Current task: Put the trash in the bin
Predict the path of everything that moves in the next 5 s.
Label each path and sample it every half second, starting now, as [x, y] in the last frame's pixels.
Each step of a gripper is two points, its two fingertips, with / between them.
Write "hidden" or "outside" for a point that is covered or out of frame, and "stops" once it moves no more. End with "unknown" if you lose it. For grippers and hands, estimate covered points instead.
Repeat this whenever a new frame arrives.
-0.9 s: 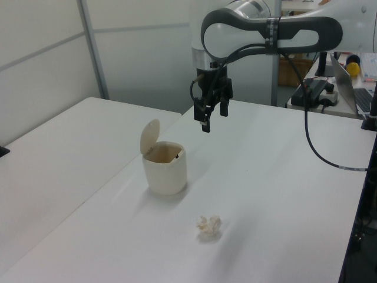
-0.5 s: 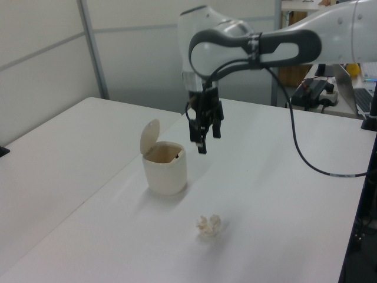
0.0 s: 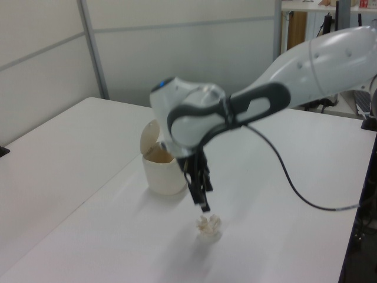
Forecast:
crumpled white paper: [209, 226] [209, 226] [209, 220] [202, 187] [189, 152] [172, 139] hidden hidden hidden hidden hidden
gripper: [210, 192]/[207, 211] [205, 213]/[205, 235] [207, 219]/[207, 231] [198, 195]/[197, 198] [191, 147]/[189, 149] [165, 137]/[164, 138] [167, 129]/[159, 136] [181, 124]/[163, 136] [212, 122]/[194, 137] [223, 114]/[205, 129] [223, 115]/[205, 130]

